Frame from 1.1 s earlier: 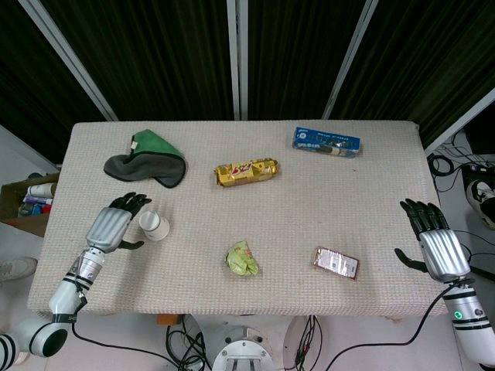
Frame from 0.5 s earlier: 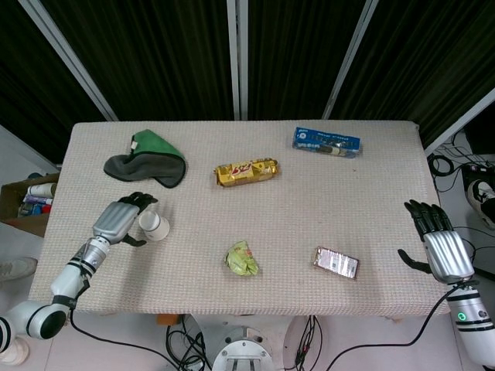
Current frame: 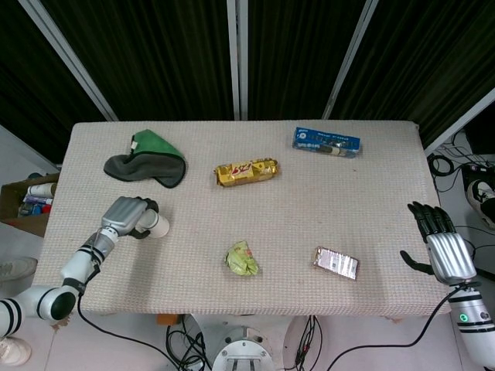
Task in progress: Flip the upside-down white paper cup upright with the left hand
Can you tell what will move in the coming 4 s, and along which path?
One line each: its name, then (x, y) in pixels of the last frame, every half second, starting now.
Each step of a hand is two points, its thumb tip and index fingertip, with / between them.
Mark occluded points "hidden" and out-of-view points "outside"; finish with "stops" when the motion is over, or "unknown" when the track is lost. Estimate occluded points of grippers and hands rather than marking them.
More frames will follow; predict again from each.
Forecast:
white paper cup: (154, 224) (174, 214) (176, 211) (172, 213) (174, 213) (177, 211) (172, 205) (162, 205) (158, 206)
left robot hand: (149, 232)/(158, 211) (171, 222)/(174, 201) (172, 220)/(177, 197) (164, 225)/(176, 200) (171, 225)/(184, 201) (184, 221)/(190, 200) (180, 213)/(177, 190) (168, 214)/(160, 184) (132, 219)/(127, 182)
right robot hand: (401, 251)/(408, 205) (403, 252)/(411, 206) (404, 253)/(411, 206) (405, 254)/(413, 207) (407, 255)/(415, 208) (409, 256)/(418, 209) (408, 255)/(417, 209) (407, 255)/(416, 209) (412, 253)/(422, 206)

